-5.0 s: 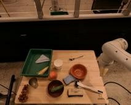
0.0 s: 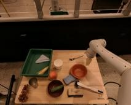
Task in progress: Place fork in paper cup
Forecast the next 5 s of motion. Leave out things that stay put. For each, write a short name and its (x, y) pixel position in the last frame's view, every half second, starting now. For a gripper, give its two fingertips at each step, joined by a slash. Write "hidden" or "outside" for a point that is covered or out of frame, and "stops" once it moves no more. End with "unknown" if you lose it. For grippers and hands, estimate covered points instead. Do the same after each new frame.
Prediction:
robot's right gripper: (87, 66)/(85, 54) (86, 65)/(85, 55) (85, 64)/(82, 54) (84, 63)/(80, 53) (82, 62)/(77, 52) (80, 62)/(75, 53) (79, 63)/(74, 54) (79, 64)/(74, 56) (77, 63)/(74, 59) (76, 60)/(75, 60) (77, 61)/(77, 60)

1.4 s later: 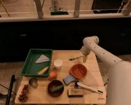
metal fork: (76, 58) (76, 58) (76, 58) (76, 58) (76, 58) (76, 58) (77, 58) (78, 59) (77, 59) (75, 59) (73, 59)
robot's right gripper: (84, 63)/(81, 53) (83, 62)/(78, 52) (80, 62)/(75, 53) (79, 63)/(74, 54) (79, 64)/(74, 55) (77, 64)/(74, 58) (76, 60)/(75, 60) (76, 61)/(76, 60) (77, 59)/(77, 58) (78, 57)/(78, 56) (77, 57)/(77, 57)

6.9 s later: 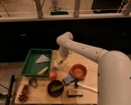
metal fork: (65, 59) (63, 59) (63, 60) (60, 59) (58, 59) (58, 60) (59, 60) (59, 60) (60, 60) (65, 60) (67, 61)
white paper cup: (58, 64) (58, 64) (59, 64) (58, 64) (58, 64) (58, 64) (58, 64) (58, 64) (59, 65) (62, 68) (64, 71)
robot's right gripper: (64, 61)/(63, 61) (63, 62)/(62, 61) (62, 63)/(61, 62) (60, 62)/(59, 62) (57, 62)/(56, 61) (57, 63)/(56, 62) (58, 63)/(57, 62) (61, 65)/(55, 61) (63, 66)/(52, 60) stops

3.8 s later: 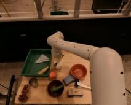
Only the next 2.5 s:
metal fork: (59, 60) (63, 60) (67, 61) stops
white paper cup: (58, 64) (60, 66) (64, 71) (63, 71) (62, 70) (60, 69)

